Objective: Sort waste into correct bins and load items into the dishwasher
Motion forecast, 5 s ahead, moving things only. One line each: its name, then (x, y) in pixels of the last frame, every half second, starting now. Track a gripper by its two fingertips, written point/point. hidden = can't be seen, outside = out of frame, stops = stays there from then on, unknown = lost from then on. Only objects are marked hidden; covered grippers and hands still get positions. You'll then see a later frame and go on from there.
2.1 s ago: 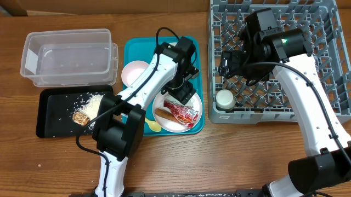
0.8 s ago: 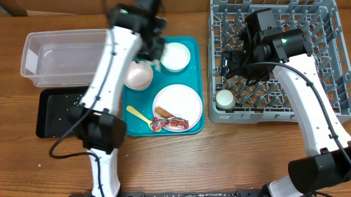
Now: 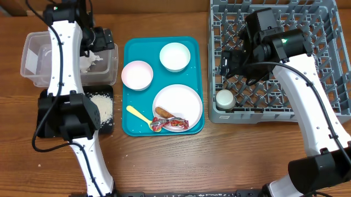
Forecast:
red snack wrapper: (169, 124) (169, 124) (169, 124) (169, 124) (169, 125) (167, 127) (165, 104) (123, 61) (100, 52) (102, 57) (102, 56)
robot's left gripper: (88, 54)/(113, 48) (138, 72)/(159, 77) (167, 100)/(184, 110) (169, 104)/(185, 116) (170, 117)/(184, 128) (177, 123)/(177, 123) (179, 89)/(179, 89) (105, 40)/(105, 40) (80, 43)/(98, 37) (121, 61)/(141, 58) (163, 103)/(177, 100)
robot's right gripper: (220, 70)/(247, 73) (220, 70)/(247, 73) (220, 71)/(247, 74) (240, 58)/(269, 64) (244, 55)/(272, 63) (244, 56)/(272, 64) (244, 57)/(272, 66) stops

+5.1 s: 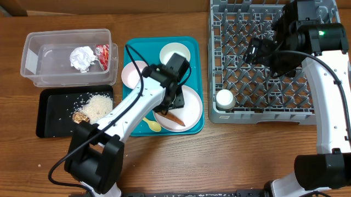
orange-brown carrot: (169, 117) (169, 117) (170, 117) (164, 111) (142, 94) (120, 77) (85, 90) (66, 109) hidden (86, 102) (86, 102)
robot's left gripper: (163, 107)/(176, 104) (163, 115)/(173, 112) (159, 119)/(175, 115) (164, 112)/(173, 109) (166, 108)/(171, 108) (135, 61)/(141, 60) (72, 91)/(78, 88) (70, 115)/(74, 111) (68, 111)/(76, 103) (73, 67)/(85, 60) (98, 49)/(110, 45)
robot's right gripper: (244, 59)/(272, 68) (244, 61)/(272, 69) (244, 60)/(272, 69) (244, 60)/(272, 69) (245, 60)/(273, 69) (245, 60)/(273, 68) (245, 59)/(273, 67) (245, 59)/(273, 67) (245, 59)/(273, 67) (244, 56)/(272, 64) (196, 38)/(221, 42)

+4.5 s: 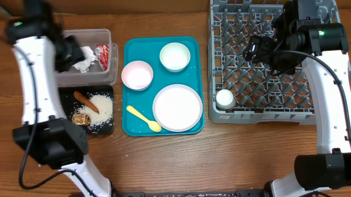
pink bowl: (137, 76) (137, 76) (137, 76) (137, 76) (140, 76) (141, 72) (175, 37) (216, 4) hidden (240, 4) (241, 6)
robot's left gripper: (79, 64)/(91, 58) (96, 47)/(109, 43) (80, 45)/(98, 39) (66, 49)/(84, 43) (66, 50)/(84, 43) (65, 49)/(84, 42) (63, 50)/(86, 41) (62, 52)/(93, 40) stops
robot's right gripper: (244, 56)/(271, 64) (190, 39)/(214, 43) (147, 68)/(165, 69) (150, 77)/(159, 78) (155, 77)/(157, 78) (160, 78)/(160, 78) (191, 38)/(191, 38) outside outside (246, 8)/(246, 8) (251, 7)/(251, 7)

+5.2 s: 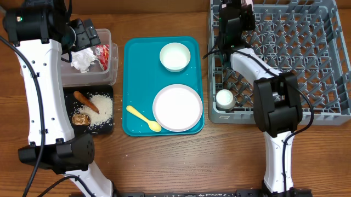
pink bowl: (241, 7) (236, 8) (225, 26) (223, 28) (223, 28) (223, 28) (223, 28) (223, 28) (223, 28) (223, 28) hidden
white bowl: (175, 57) (175, 57) (175, 57) (175, 57) (175, 57) (175, 57) (175, 57) (202, 46) (234, 32) (267, 19) (258, 31)
robot's right gripper: (250, 8)/(250, 8) (232, 12)/(240, 11) (221, 11)/(235, 10) (197, 23)/(211, 20) (178, 54)/(200, 50) (169, 59)/(183, 63) (180, 66)/(189, 69) (188, 71)/(188, 71) (248, 32)/(248, 32) (280, 29)/(280, 29) (264, 33)/(264, 33)

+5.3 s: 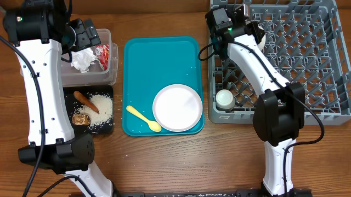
white bowl: (253, 38) (248, 40) (244, 42) (249, 44) (251, 47) (243, 51) (240, 53) hidden (236, 54) stops
robot's right gripper: (263, 35)/(263, 35) (253, 40)/(253, 40) (256, 40)/(256, 40) (268, 40)/(268, 40) (253, 44)/(256, 42) (239, 50)/(251, 38) (226, 31)/(247, 22) (186, 75)/(205, 67) (188, 109)/(204, 112) (192, 121)/(202, 124) (193, 117)/(201, 119)

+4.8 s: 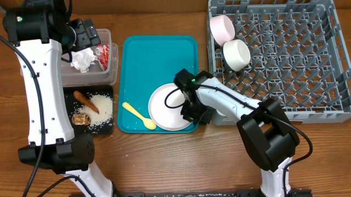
pale pink plate: (173, 107) (173, 107) (171, 107) (165, 97) (175, 53) hidden (291, 10) (280, 19) (270, 27) stops
robot's right gripper: (192, 121)/(201, 124) (189, 116)/(198, 119) (189, 119)/(193, 120) (191, 117)/(191, 117) (202, 57)/(202, 57) outside (305, 12)/(305, 12) (294, 19)/(295, 19) (273, 32)/(296, 31) (197, 39)/(222, 33) (147, 114)/(161, 103)

